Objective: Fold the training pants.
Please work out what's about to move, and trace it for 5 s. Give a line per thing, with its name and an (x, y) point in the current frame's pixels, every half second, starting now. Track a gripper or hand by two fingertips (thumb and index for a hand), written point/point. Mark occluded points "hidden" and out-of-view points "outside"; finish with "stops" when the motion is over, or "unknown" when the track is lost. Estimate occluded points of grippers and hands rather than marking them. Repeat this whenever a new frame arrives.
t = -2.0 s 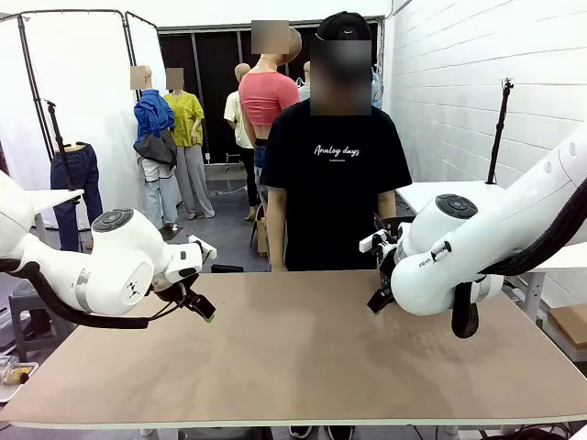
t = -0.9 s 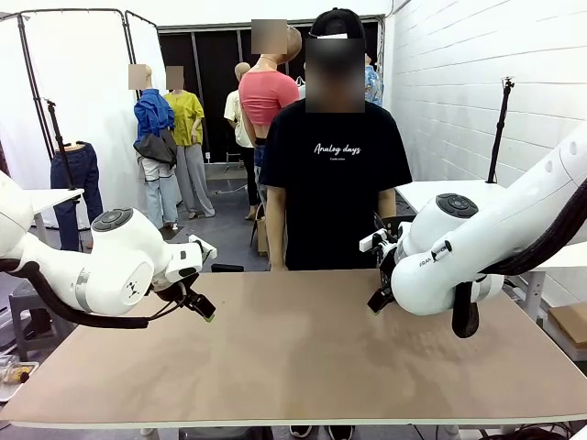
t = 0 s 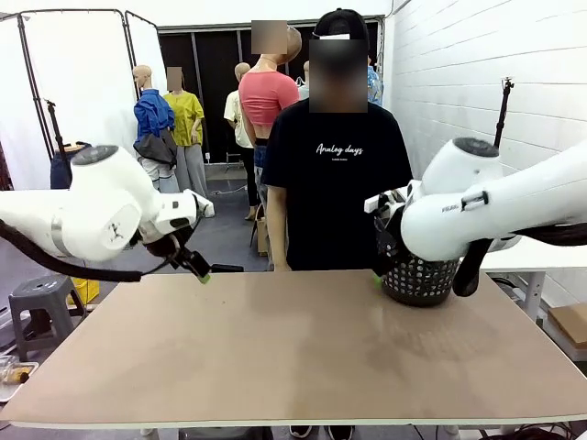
gray training pants: (419, 263) (419, 263) (419, 263) (419, 263) (419, 263) (419, 264) (419, 259) (411, 203) (321, 134) (303, 175) (286, 204)
hand on the left: (293, 280)/(286, 296) (294, 279)/(287, 295) (313, 255)/(310, 269) (344, 215)/(346, 225) (408, 224)/(420, 235) (426, 248)/(430, 259) (433, 241)/(428, 253) (407, 160)/(415, 170) (309, 82)/(307, 94) (293, 147)/(298, 164) (286, 189)/(290, 204)
hand on the right: (382, 246)/(389, 259) (382, 246)/(389, 259) (382, 245)/(389, 259) (382, 243)/(390, 257) (385, 232)/(392, 244) (384, 224)/(392, 234) (382, 222)/(390, 232) (378, 225)/(386, 238) (369, 245)/(374, 259) (338, 203)/(337, 214) (320, 177)/(312, 192)
robot's left gripper: (206, 282)/(180, 268) (202, 261)/(175, 246) (206, 255)/(179, 240) stops
robot's right gripper: (403, 265)/(376, 280) (410, 237)/(382, 252) (412, 224)/(383, 240) stops

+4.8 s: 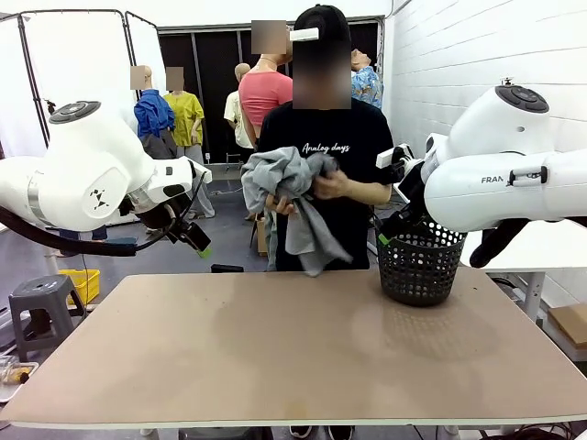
gray training pants: (292, 199) (280, 201) (274, 201) (280, 228) (298, 267) (311, 297) (300, 291) (292, 296) (297, 294) (302, 299) (306, 309)
hand on the left: (283, 185)/(293, 205) (282, 181)/(285, 191) (272, 177)/(274, 183) (272, 188)/(270, 195) (282, 176)/(284, 188) (289, 163)/(293, 178) (280, 155)/(282, 166) (264, 165)/(266, 176) (259, 161)/(260, 178) (260, 172)/(261, 188) (265, 192)/(267, 203)
hand on the right: (319, 179)/(315, 187) (320, 180)/(311, 198) (320, 184)/(309, 199) (320, 177)/(306, 189) (311, 168)/(304, 178) (307, 168)/(300, 178) (319, 195)/(300, 210) (340, 190)/(338, 200) (353, 181)/(350, 193) (358, 186)/(354, 198) (357, 202)/(354, 211)

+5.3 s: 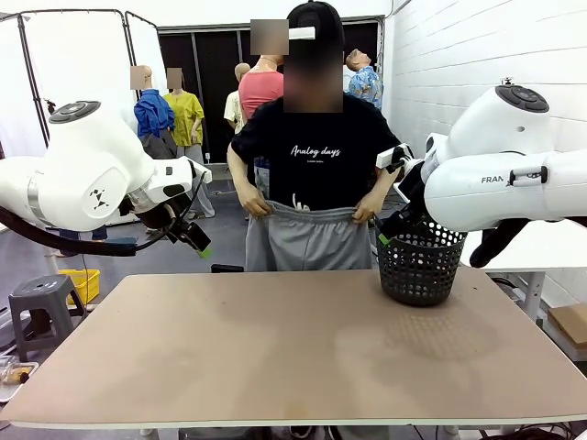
gray training pants: (309, 315) (297, 261) (297, 245) (289, 232) (291, 230) (303, 239) (305, 240) (306, 234) (298, 221) (296, 211) (293, 203)
hand on the left: (268, 204)/(271, 213) (226, 139)/(232, 156) (241, 120)/(248, 134) (229, 91)/(225, 106) (242, 79)/(236, 93) (279, 91)/(280, 100) (286, 103)/(292, 111) (277, 108)/(281, 127) (274, 75)/(272, 98) (280, 58)/(277, 82) (286, 45)/(282, 70)
hand on the right: (357, 211)/(353, 219) (360, 141)/(355, 153) (355, 117)/(350, 129) (343, 88)/(340, 103) (326, 83)/(322, 99) (310, 103)/(303, 119) (308, 104)/(303, 119) (314, 98)/(310, 111) (320, 105)/(317, 120) (326, 181)/(322, 196) (332, 244)/(327, 258)

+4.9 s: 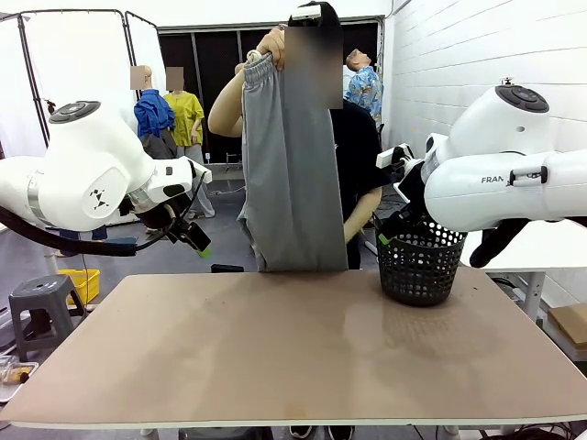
gray training pants: (293, 203) (293, 206) (297, 216) (298, 225) (299, 231) (293, 234) (293, 238) (289, 235) (293, 230) (302, 239) (300, 238)
hand on the left: (285, 44)/(282, 69) (290, 52)/(287, 75) (291, 76)/(294, 88) (293, 90)/(296, 100) (293, 102)/(292, 118) (288, 109)/(290, 129) (299, 121)/(293, 141) (311, 112)/(298, 138) (325, 108)/(308, 141) (345, 127)/(322, 160) (339, 125)/(317, 160)
hand on the right: (331, 242)/(326, 256) (334, 230)/(330, 245) (322, 132)/(316, 143) (314, 99)/(307, 108) (320, 110)/(312, 119) (318, 115)/(310, 124) (311, 119)/(302, 130) (337, 176)/(338, 189) (372, 224)/(378, 239) (385, 231)/(392, 246) (388, 231)/(394, 246)

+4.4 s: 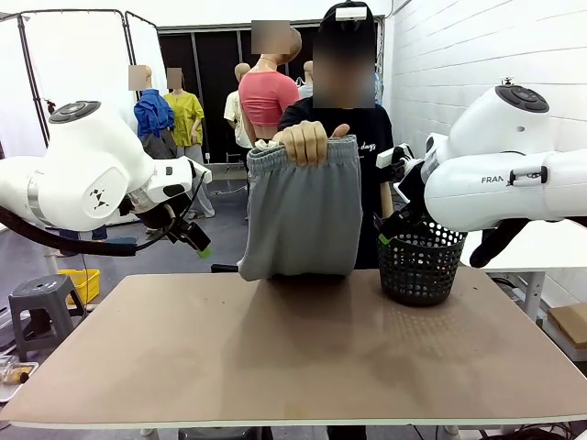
gray training pants: (303, 240) (299, 236) (302, 243) (303, 245) (304, 247) (304, 247) (304, 248) (304, 251) stops
hand on the left: (347, 127)/(324, 160) (338, 123)/(316, 158) (343, 135)/(320, 170) (344, 141)/(321, 177) (346, 148)/(323, 183) (345, 145)/(322, 180) (345, 147)/(323, 181) (345, 150)/(324, 184) (347, 153)/(326, 187) (345, 159)/(328, 188) (343, 166)/(331, 187)
robot's left gripper: (206, 255)/(179, 240) (206, 255)/(179, 240) (203, 255)/(178, 239) (185, 258)/(177, 229) (186, 276)/(192, 245) (187, 276)/(193, 246) (188, 284)/(197, 254) (203, 273)/(211, 242) (231, 261)/(234, 229) (238, 252)/(236, 221) (242, 254)/(239, 223)
robot's right gripper: (412, 224)/(383, 240) (412, 224)/(383, 240) (410, 224)/(383, 241) (413, 227)/(401, 254) (414, 232)/(415, 263) (414, 232)/(415, 263) (412, 239)/(415, 270) (396, 237)/(399, 267) (379, 225)/(381, 256) (367, 224)/(370, 254) (369, 223)/(370, 252)

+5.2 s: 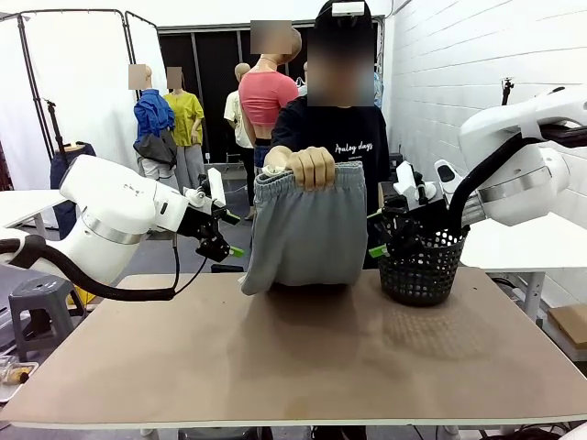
hand on the left: (343, 167)/(332, 187) (344, 168)/(333, 187) (345, 168)/(334, 187) (346, 168)/(336, 187) (346, 168)/(336, 186) (347, 166)/(334, 187) (356, 162)/(333, 189) (356, 167)/(333, 193) (356, 172)/(334, 197) (349, 167)/(329, 186) (340, 160)/(323, 170)
robot's left gripper: (242, 254)/(239, 223) (249, 254)/(246, 224) (259, 253)/(258, 223) (271, 253)/(270, 223) (284, 233)/(279, 206) (291, 233)/(284, 209) (298, 226)/(293, 208) (305, 225)/(303, 219) (297, 218)/(296, 217) stops
robot's right gripper: (367, 224)/(369, 253) (364, 221)/(365, 250) (355, 214)/(356, 244) (347, 215)/(351, 245) (337, 210)/(343, 240) (332, 204)/(340, 233) (329, 202)/(336, 219) (329, 214)/(331, 218) stops

